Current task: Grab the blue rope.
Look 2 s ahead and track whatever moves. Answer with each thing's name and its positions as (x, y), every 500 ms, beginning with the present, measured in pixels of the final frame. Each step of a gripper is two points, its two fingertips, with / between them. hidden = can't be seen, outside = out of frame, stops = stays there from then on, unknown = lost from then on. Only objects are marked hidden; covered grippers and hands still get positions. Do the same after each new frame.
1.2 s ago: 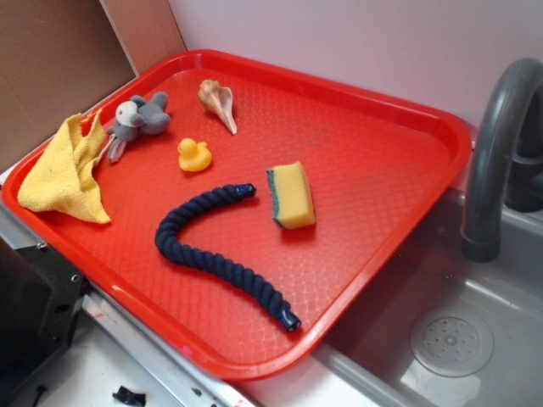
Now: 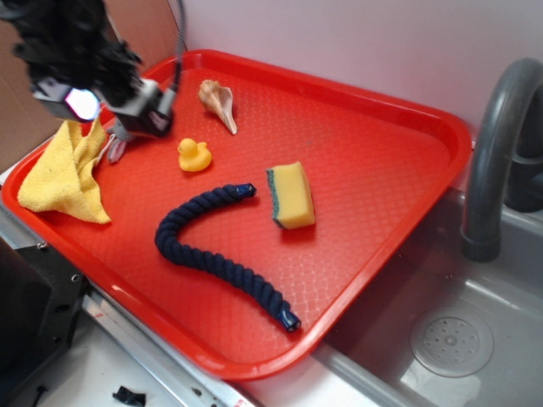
dark blue rope: (217, 253) (217, 253) (217, 253) (214, 258) (209, 266)
black robot gripper: (64, 115)/(143, 132) (111, 150)/(177, 169) (157, 185)/(211, 206) (171, 203)/(212, 221) (165, 210)/(192, 220)

